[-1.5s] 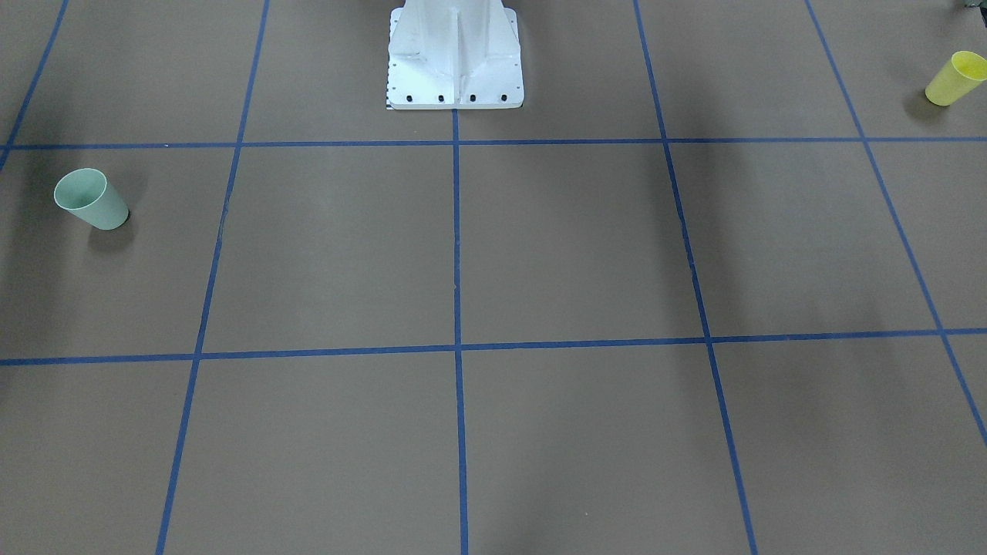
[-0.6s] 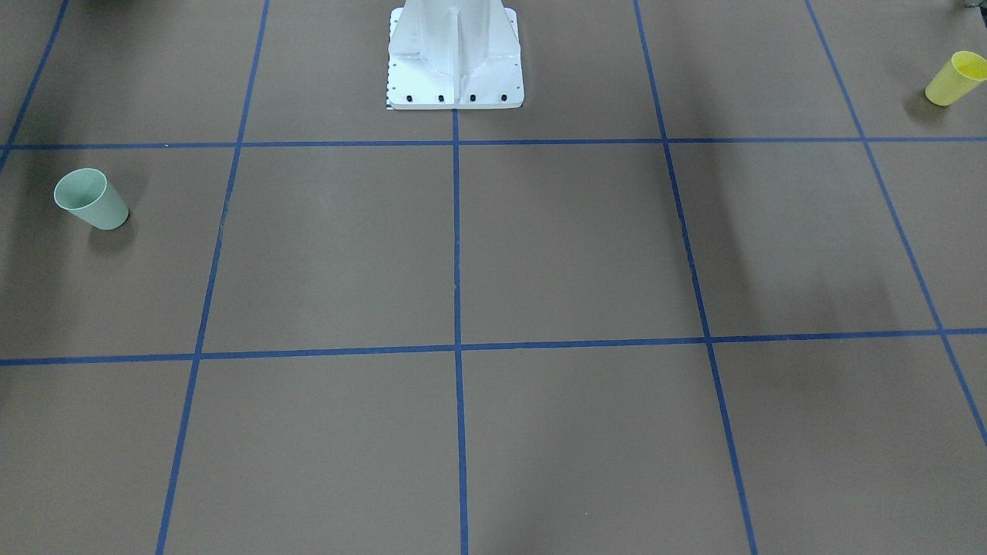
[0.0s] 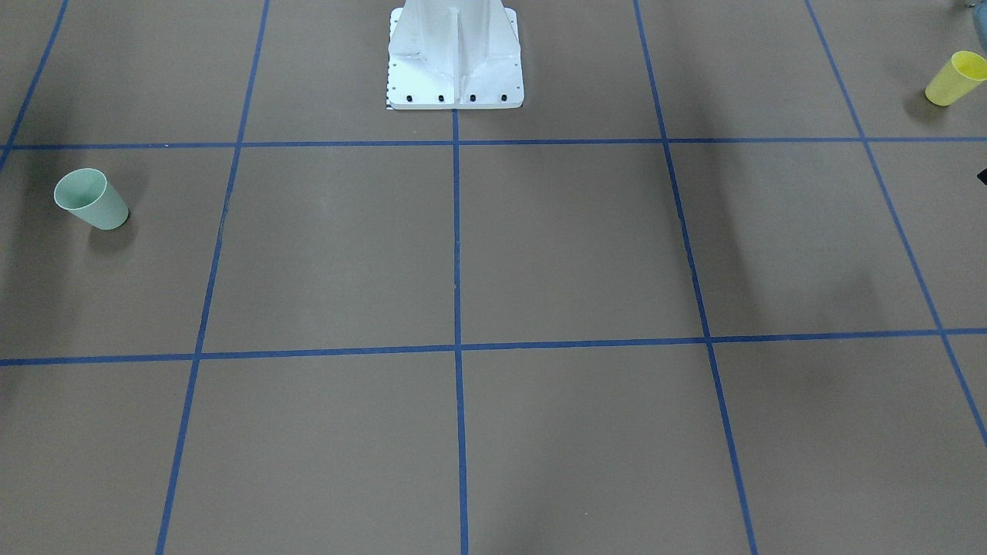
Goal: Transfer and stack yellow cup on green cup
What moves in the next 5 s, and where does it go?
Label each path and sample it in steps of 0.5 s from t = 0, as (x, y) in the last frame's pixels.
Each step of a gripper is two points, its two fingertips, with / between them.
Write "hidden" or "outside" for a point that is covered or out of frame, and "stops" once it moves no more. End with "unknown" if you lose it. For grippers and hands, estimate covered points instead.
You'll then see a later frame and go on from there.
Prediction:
robot's left gripper: outside/(982, 182) outside/(978, 208) (969, 133)/(974, 178) (948, 85)/(974, 123) (934, 76)/(964, 109) (930, 76)/(959, 108) (929, 66)/(956, 97) (941, 64)/(964, 90) outside outside outside
robot's right gripper: outside outside outside outside outside outside outside outside outside outside (4, 215)/outside

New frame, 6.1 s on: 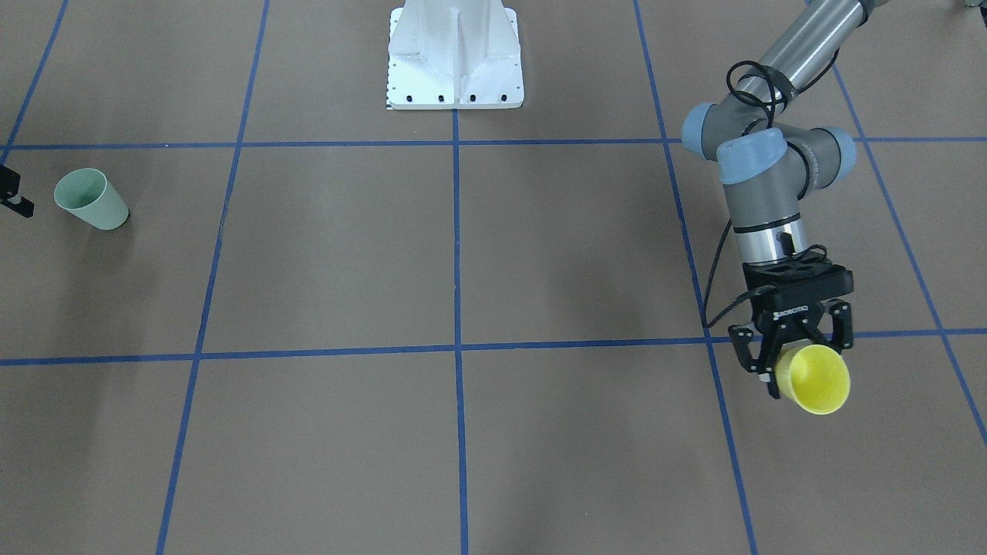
yellow cup: (810, 375) (646, 310) (490, 248) (432, 221) (426, 213) (422, 205) (419, 198) (416, 191) (413, 183) (408, 175) (404, 170)
robot's left gripper: (831, 389)/(781, 400) (633, 356)/(583, 349) (502, 281)/(457, 262) (435, 253)/(405, 223) (408, 240)/(394, 206) (416, 245)/(408, 211) (413, 237)/(406, 204) (408, 230)/(401, 197) (406, 219)/(397, 184) (398, 208)/(390, 172) (394, 205)/(386, 169)
robot's right gripper: (30, 215)/outside (46, 217)/outside (115, 219)/(60, 231) (227, 217)/(174, 225) (318, 197)/(266, 203) (341, 185)/(290, 191) (367, 174)/(316, 182) (387, 175)/(335, 184) (396, 177)/(344, 186) (396, 175)/(344, 185) (405, 167)/(354, 175)

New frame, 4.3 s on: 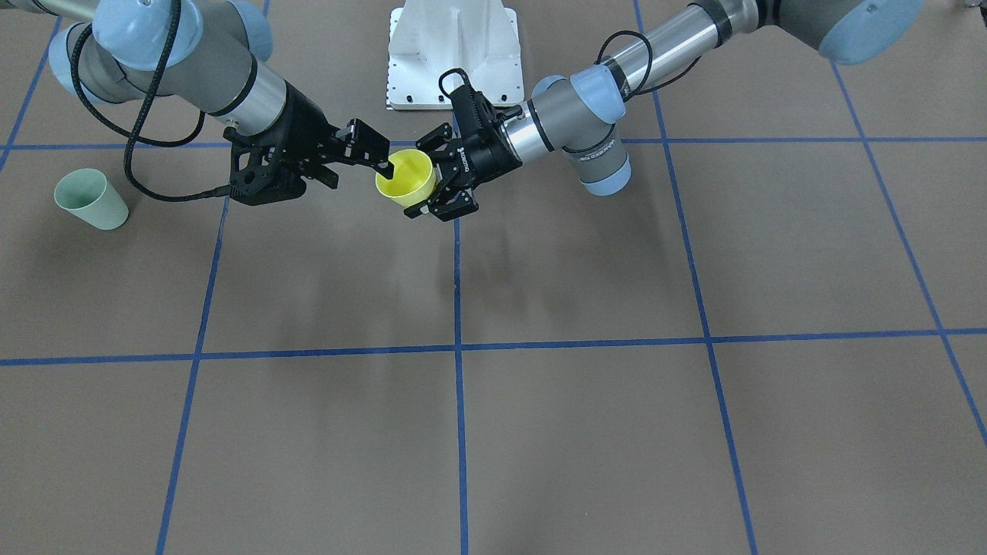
yellow cup: (410, 177) (406, 172) (403, 169) (402, 168) (401, 166) (401, 162) (401, 158) (280, 179) (172, 191) (120, 173) (68, 155)
robot's left gripper: (402, 213)/(393, 177) (396, 206)/(387, 170) (393, 204)/(385, 168) (392, 203)/(384, 167) (391, 202)/(384, 166) (388, 198)/(379, 154) (395, 199)/(383, 148) (405, 201)/(391, 150) (467, 245)/(444, 195) (504, 272)/(474, 225) (504, 273)/(475, 226)
robot's right gripper: (396, 177)/(344, 186) (401, 171)/(349, 180) (405, 167)/(360, 173) (402, 167)/(375, 171) (393, 168)/(387, 169) (392, 168)/(389, 169) (383, 169)/(381, 169) (300, 188)/(297, 188) (156, 193)/(154, 193) (63, 153)/(61, 152) (43, 146)/(41, 145)

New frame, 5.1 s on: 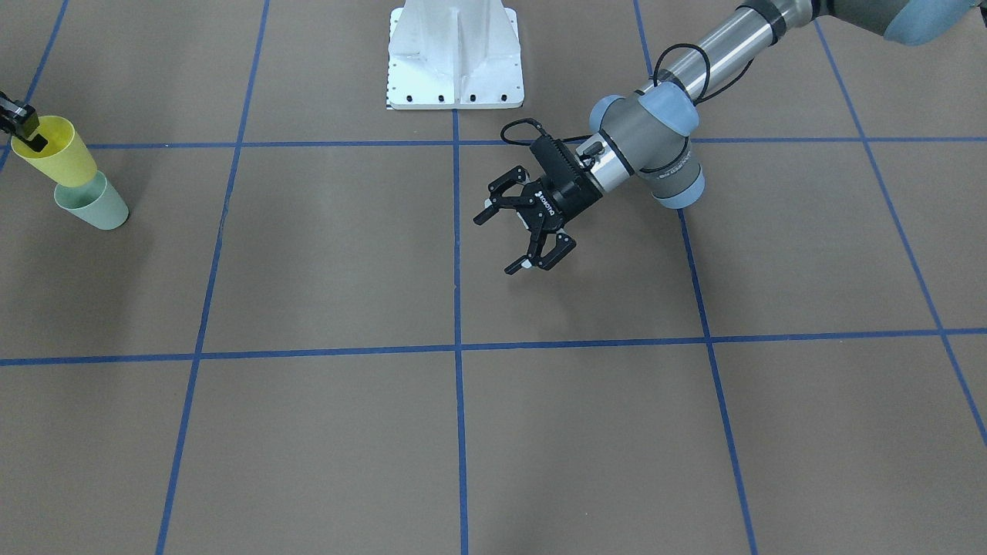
yellow cup: (57, 151) (58, 159) (59, 163) (59, 166) (69, 176) (79, 186) stops
robot's left gripper: (504, 273)/(475, 226) (504, 274)/(475, 227) (503, 273)/(474, 226) (502, 272)/(473, 225) (501, 270)/(473, 223) (501, 270)/(473, 223) (504, 273)/(475, 226) (616, 329)/(575, 290) (769, 393)/(711, 364) (913, 365)/(855, 348) outside/(982, 298)
robot's right gripper: (42, 147)/(40, 147) (42, 155)/(40, 155) (46, 161)/(44, 160) (43, 164)/(41, 163) (43, 165)/(41, 165) (44, 170)/(42, 170) (59, 176)/(26, 165) (42, 180)/outside outside outside outside

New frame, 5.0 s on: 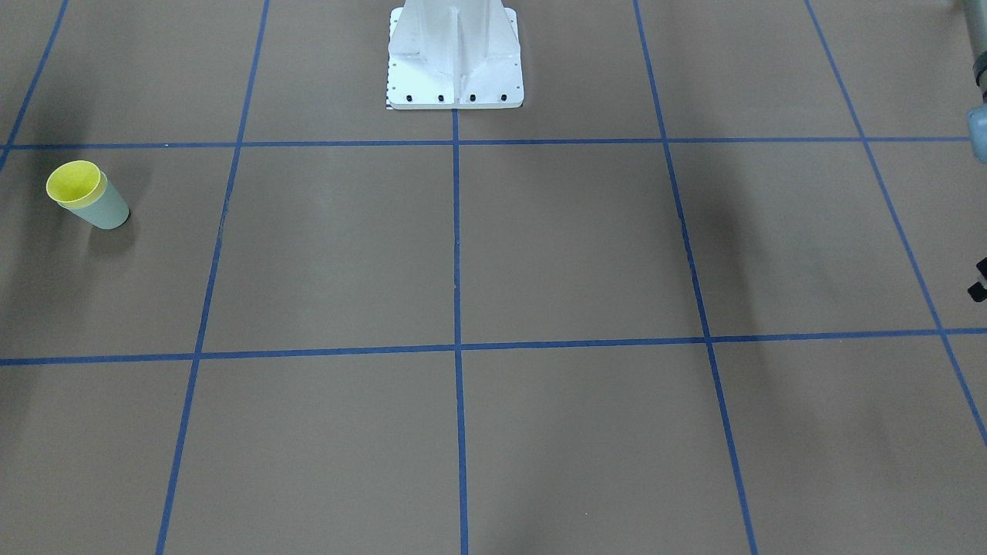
robot's left gripper: outside/(975, 301) outside outside outside outside outside/(985, 162) outside/(981, 158) outside/(981, 157) outside/(983, 161) stops

